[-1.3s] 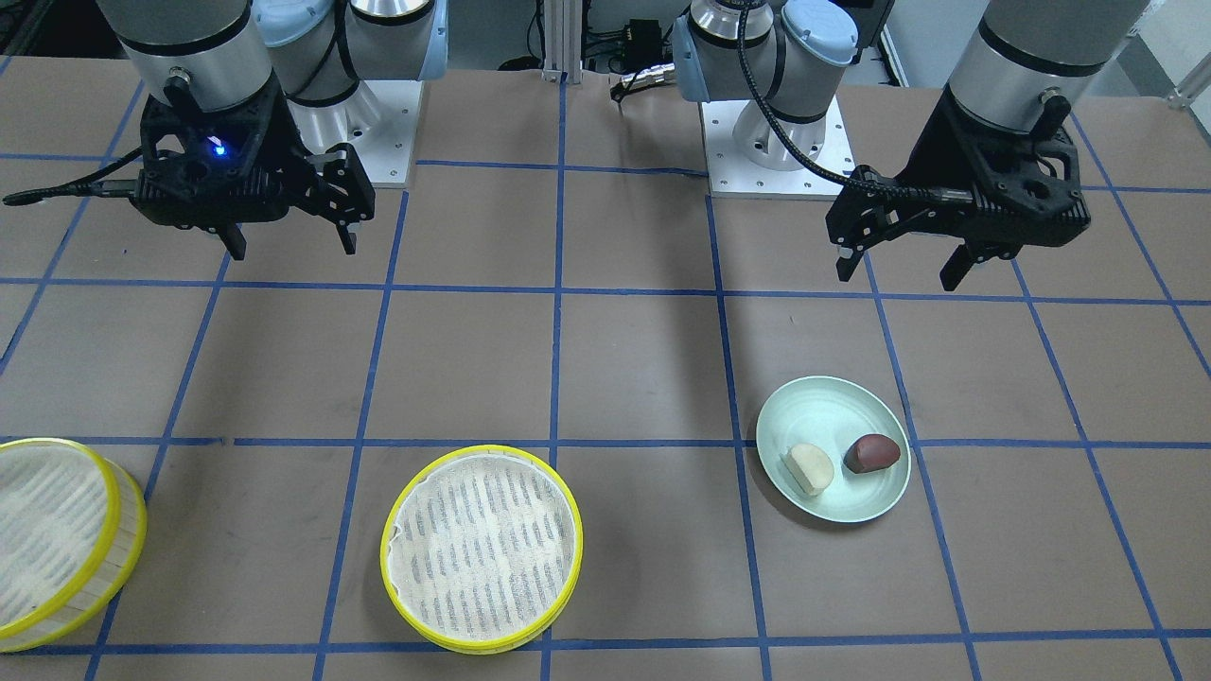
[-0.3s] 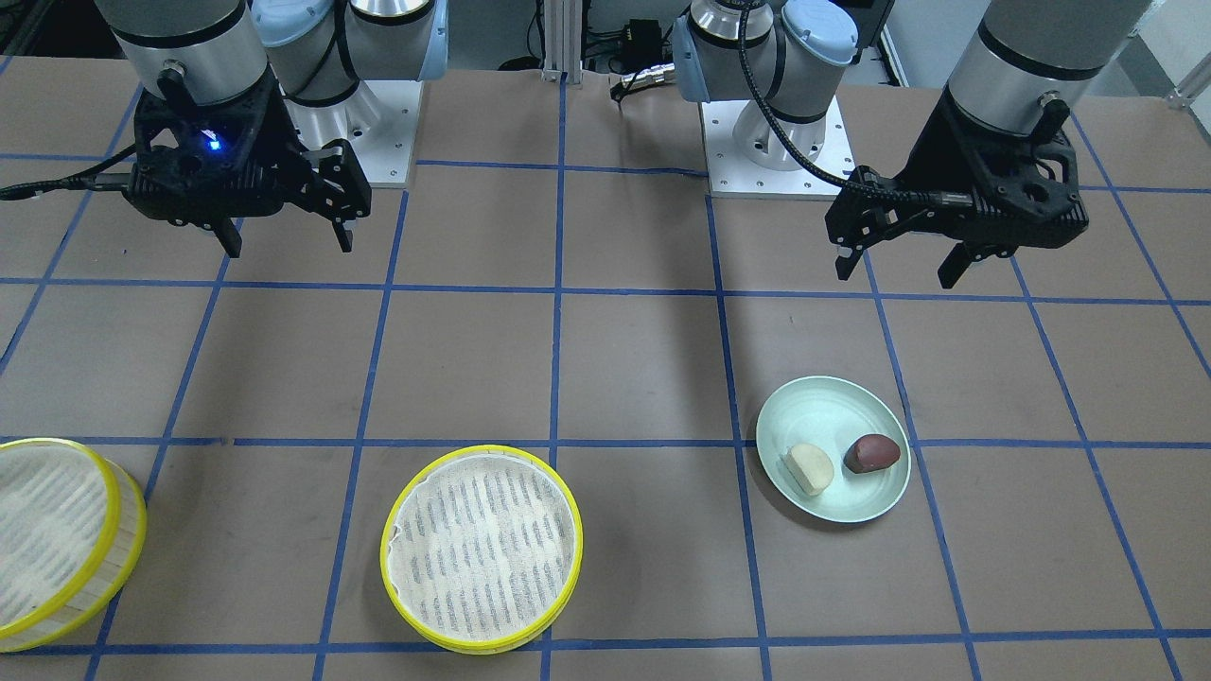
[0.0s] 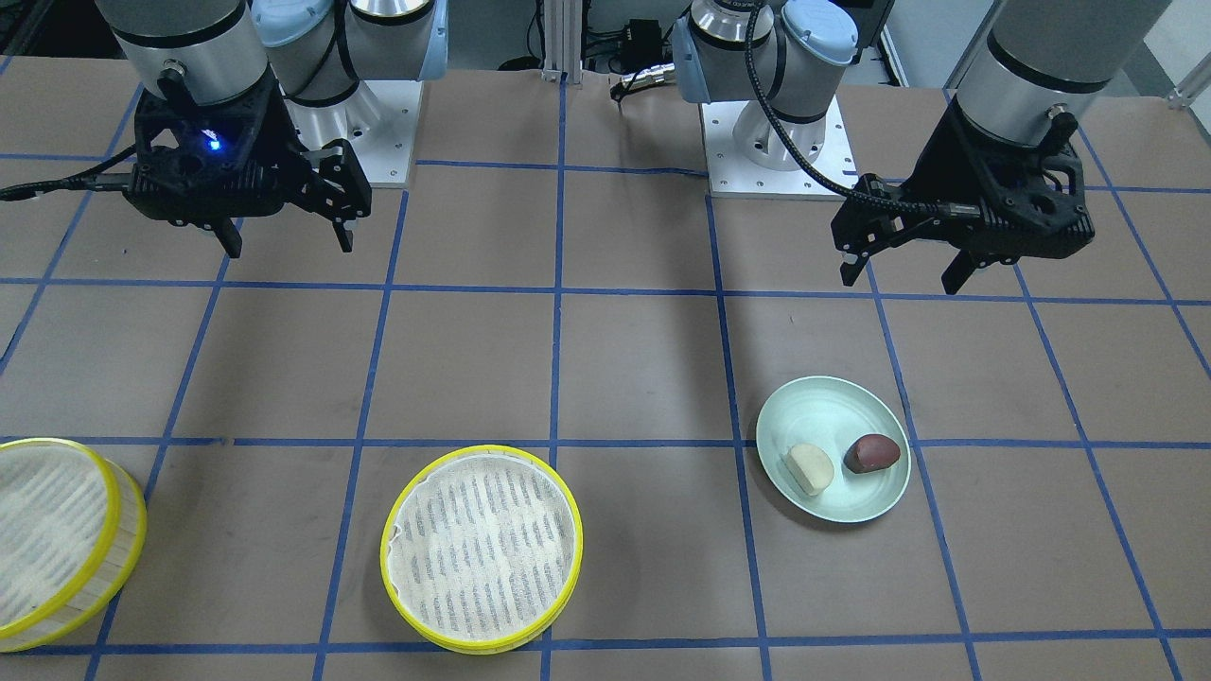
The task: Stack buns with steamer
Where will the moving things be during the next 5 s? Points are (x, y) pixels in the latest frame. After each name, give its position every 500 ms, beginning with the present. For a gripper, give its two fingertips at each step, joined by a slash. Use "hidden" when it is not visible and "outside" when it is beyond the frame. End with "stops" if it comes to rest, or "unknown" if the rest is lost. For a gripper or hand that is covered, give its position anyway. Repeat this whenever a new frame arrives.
white bun: (810, 467) (810, 467) (810, 467) (810, 467) (810, 467) (810, 467) (811, 468) (817, 471) (791, 486) (765, 502) (698, 520)
robot's left gripper: (938, 290)/(848, 282) (928, 305)/(841, 297) (915, 323)/(830, 310) (928, 352)/(847, 340) (912, 403)/(839, 399) (869, 450)/(806, 449) (844, 458)/(793, 461) (828, 462)/(794, 466) (823, 475)/(817, 477) (785, 490)/(780, 492) (652, 510)/(647, 510)
robot's right gripper: (349, 249)/(248, 255) (349, 249)/(248, 255) (348, 249)/(247, 255) (347, 249)/(246, 255) (347, 249)/(246, 255) (346, 250)/(246, 255) (346, 250)/(245, 256) (346, 250)/(246, 255) (338, 257)/(236, 263) (204, 309)/(96, 313) (12, 411)/outside

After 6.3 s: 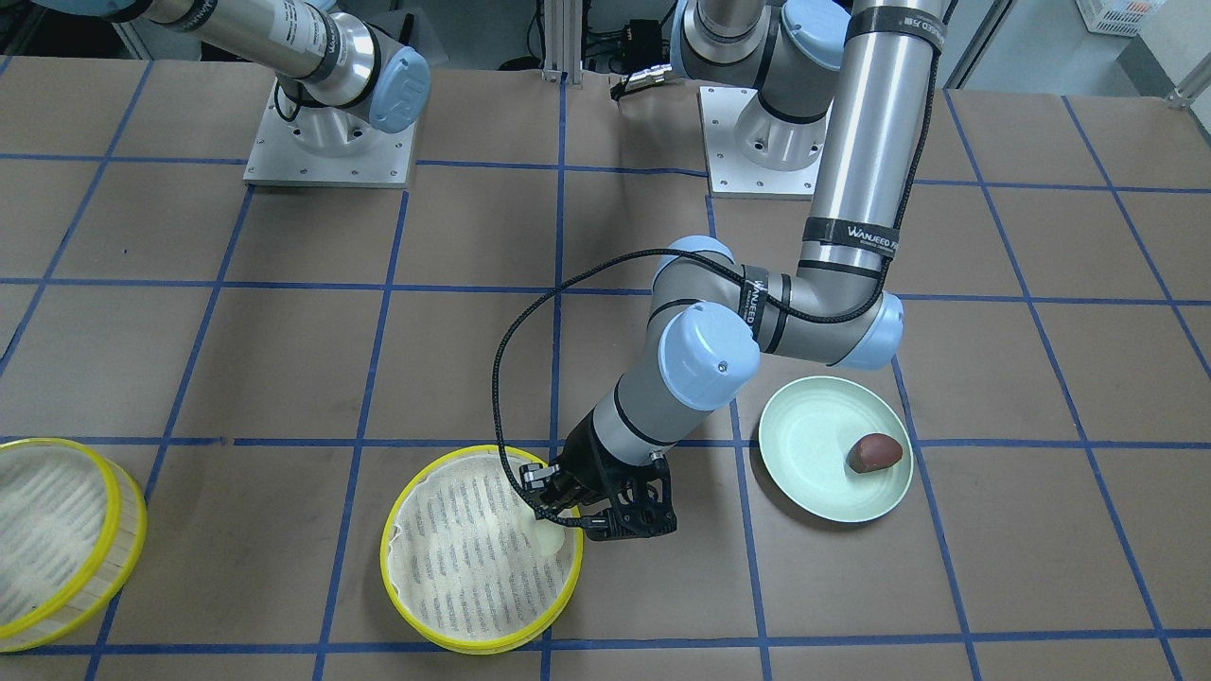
yellow-rimmed steamer tray: (42, 541) (42, 541) (36, 536) (27, 527) (150, 525) (284, 524) (418, 522) (452, 525) (468, 528) stops
robot's left gripper: (540, 518)/(535, 519) (564, 513)/(511, 522) (584, 510)/(515, 522) (732, 512)/(660, 521) (891, 482)/(819, 494) (907, 464)/(840, 468) (901, 467)/(836, 469) (897, 470)/(837, 472) (907, 466)/(842, 469) (903, 463)/(841, 466) (895, 460)/(842, 463)
robot's right gripper: outside outside outside outside outside (130, 509)/(121, 509) (334, 500)/(326, 499) (373, 514)/(366, 512) (393, 508)/(386, 506) stops

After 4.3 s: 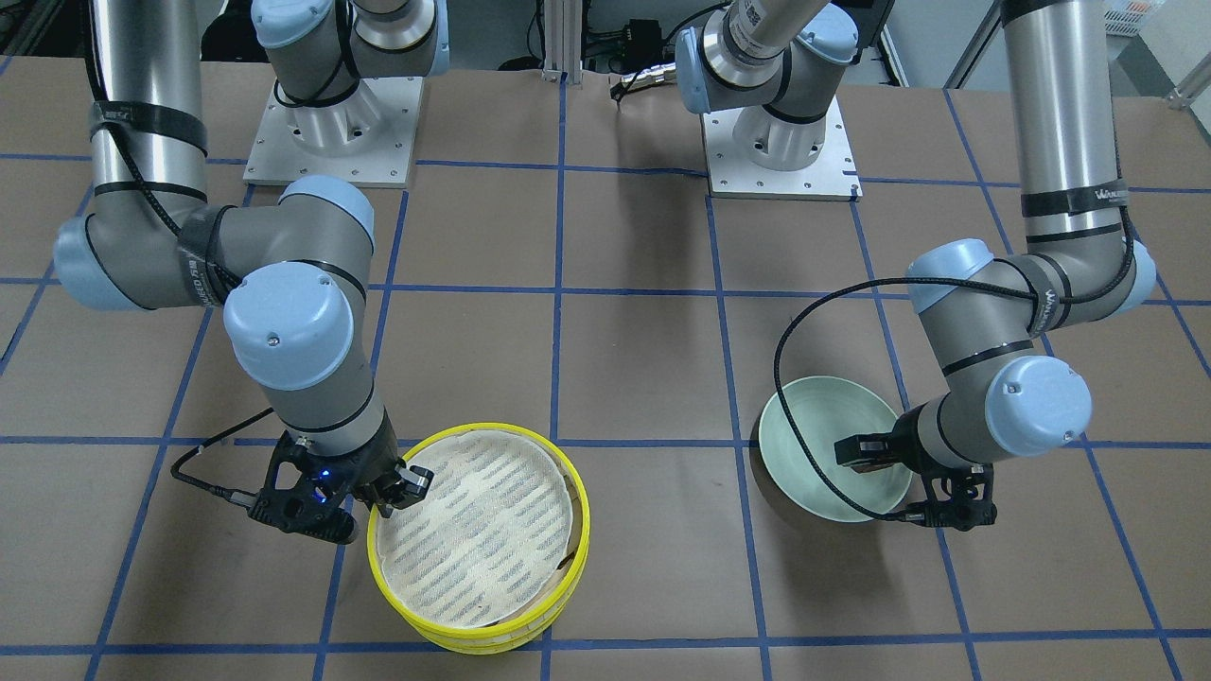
brown bun: (872, 452) (872, 455) (872, 457) (872, 459) (862, 469) (832, 483) (745, 508) (661, 511) (587, 501) (558, 497) (534, 519)
robot's left gripper: (905, 464)/(841, 466) (897, 461)/(841, 464) (889, 458)/(841, 460) (874, 462)/(861, 463) (872, 475)/(859, 478) (839, 474)/(830, 477) (759, 499)/(751, 503) (657, 509)/(650, 514) (586, 498)/(580, 505) (552, 490)/(546, 498) (555, 480)/(529, 516)
robot's right gripper: (394, 506)/(388, 504) (393, 506)/(387, 505) (388, 507)/(382, 505) (388, 505)/(381, 503) (393, 508)/(376, 504) (401, 506)/(352, 493) (381, 368)/(303, 357) (380, 213)/(284, 206) (368, 180)/(266, 179) (357, 197)/(252, 202) (356, 213)/(249, 220)

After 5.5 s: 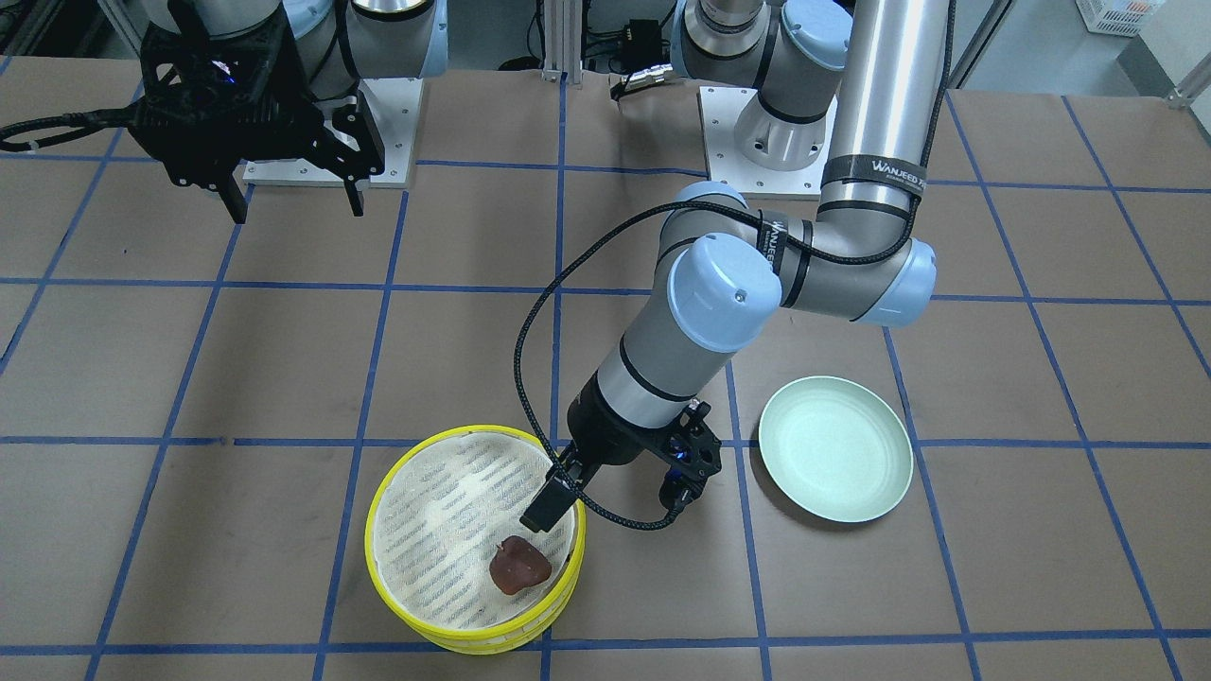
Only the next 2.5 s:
robot's left gripper: (566, 469)/(529, 525) (640, 470)/(593, 516) (796, 425)/(737, 453) (913, 352)/(834, 363) (955, 257)/(866, 267) (936, 210)/(847, 216)

